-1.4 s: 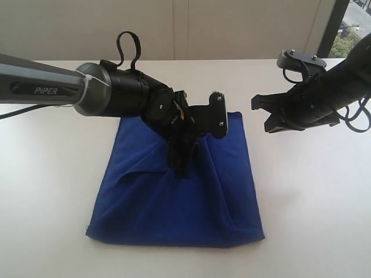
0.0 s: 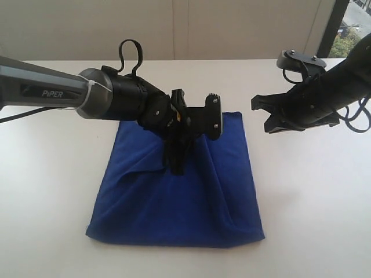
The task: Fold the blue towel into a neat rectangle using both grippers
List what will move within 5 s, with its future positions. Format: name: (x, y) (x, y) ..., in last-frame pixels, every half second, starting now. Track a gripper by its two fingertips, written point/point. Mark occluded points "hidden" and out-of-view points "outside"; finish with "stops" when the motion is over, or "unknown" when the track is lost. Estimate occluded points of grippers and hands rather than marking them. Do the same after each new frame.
blue towel: (179, 178) (178, 178) (178, 178) (178, 178) (176, 175) (174, 170) (171, 168) (170, 184) (170, 184) (172, 174) (177, 167)
robot's left gripper: (194, 139)/(195, 143) (154, 104)/(155, 106) (116, 105)/(117, 107) (127, 114)/(128, 116) (128, 111)/(130, 113) (101, 96)/(104, 96) (97, 85)/(99, 85) (40, 134)/(42, 134) (48, 108)/(50, 109) (72, 93)/(74, 93) (84, 86)/(86, 86)
robot's right gripper: (266, 129)/(266, 129) (265, 129)/(265, 129) (241, 119)/(241, 119) (196, 113)/(208, 116) (200, 118)/(200, 119) (225, 89)/(225, 89) (260, 91)/(261, 91) (315, 129)/(315, 129) (305, 122)/(306, 121) (287, 109)/(288, 109) (283, 84)/(284, 84)

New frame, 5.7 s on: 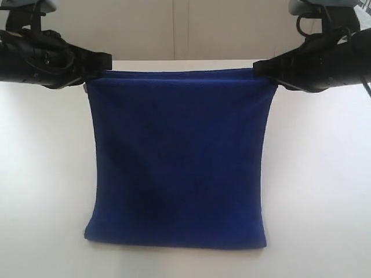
blue towel: (179, 157) (180, 159) (180, 165) (179, 165) (178, 165) (178, 166) (179, 170) stops
robot's left gripper: (97, 71)/(99, 70) (108, 69)/(111, 68) (118, 82)/(121, 82) (115, 77)/(117, 77) (124, 85)/(126, 84) (124, 90)/(127, 89) (116, 90)/(134, 86) (107, 99)/(108, 99) (106, 116)/(108, 116) (122, 160)/(124, 160) (123, 164)/(125, 164)
robot's right gripper: (272, 79)/(273, 79) (267, 80)/(268, 80) (259, 96)/(259, 96) (252, 90)/(252, 90) (247, 93)/(248, 93) (245, 101)/(246, 101) (236, 99)/(256, 99) (240, 102)/(240, 102) (238, 122)/(238, 122) (230, 131)/(231, 132) (237, 138)/(237, 138)

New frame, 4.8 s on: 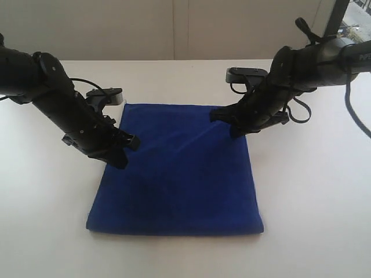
robot's left gripper: (123, 164)/(125, 164) (123, 164)/(125, 164) (123, 165)/(125, 165) (128, 123)/(130, 123) (159, 111)/(160, 111) (162, 121)/(163, 121) (159, 122)/(160, 122) (159, 122)/(160, 122) (159, 119)/(161, 119) (126, 93)/(128, 93) (105, 191)/(107, 191)
robot's right gripper: (231, 135)/(231, 135) (241, 140)/(241, 140) (248, 143)/(248, 143) (244, 119)/(244, 119) (239, 130)/(239, 130) (238, 145)/(238, 145) (239, 148)/(239, 148) (248, 150)/(248, 150) (247, 128)/(247, 128) (260, 121)/(260, 121) (241, 200)/(241, 200)

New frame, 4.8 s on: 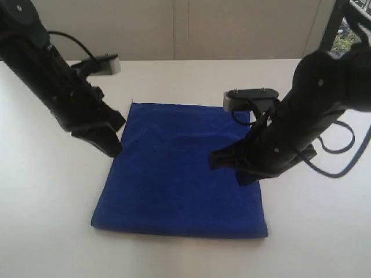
robot's left gripper: (114, 146)/(116, 146) (104, 196)/(106, 196) (105, 209)/(107, 209) (107, 220)/(109, 220) (106, 219)/(109, 219) (107, 219)/(109, 219) (105, 204)/(107, 204) (81, 214)/(82, 216) (93, 210)/(93, 218) (101, 211)/(98, 234) (108, 223)/(104, 246)
robot's right gripper: (240, 177)/(240, 177) (249, 216)/(249, 216) (251, 226)/(252, 226) (257, 221)/(257, 221) (258, 221)/(258, 221) (262, 221)/(262, 221) (255, 206)/(255, 206) (285, 202)/(285, 202) (267, 235)/(266, 214) (265, 244)/(260, 215) (264, 245)/(259, 217)

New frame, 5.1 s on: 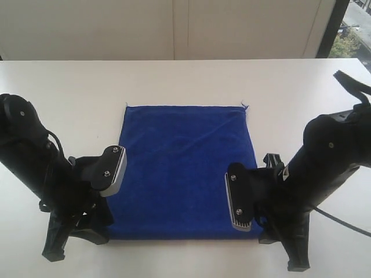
blue towel: (185, 173) (185, 173) (185, 173) (182, 178) (180, 187) (179, 182) (180, 166) (184, 147) (183, 146) stops
robot's left gripper: (107, 223)/(103, 246) (106, 222)/(101, 245) (106, 231)/(105, 240) (103, 226)/(103, 230) (86, 251)/(85, 255) (88, 219)/(87, 222) (103, 141)/(104, 143) (118, 107)/(119, 110) (113, 103)/(114, 106) (118, 96)/(119, 98) (123, 104)/(123, 106)
robot's right gripper: (264, 245)/(259, 217) (266, 250)/(261, 222) (264, 241)/(262, 232) (266, 231)/(265, 226) (279, 259)/(278, 254) (274, 217)/(273, 215) (255, 147)/(255, 146) (251, 110)/(251, 109) (243, 106)/(244, 105) (241, 111)/(242, 110) (239, 107)/(239, 106)

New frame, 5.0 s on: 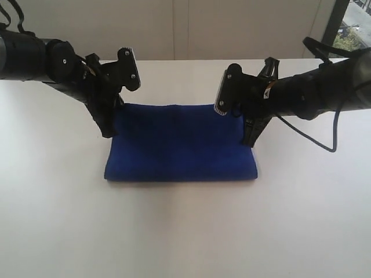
robot's left gripper: (123, 104)/(123, 106) (126, 108)/(127, 110) (123, 99)/(130, 117) (118, 105)/(122, 109) (98, 135)/(100, 135) (39, 142)/(41, 142) outside outside outside stops
robot's right gripper: (239, 107)/(239, 106) (239, 112)/(239, 111) (237, 116)/(241, 104) (243, 107)/(251, 98) (261, 143)/(261, 143) (295, 145)/(295, 145) (359, 120)/(359, 120) outside outside outside outside

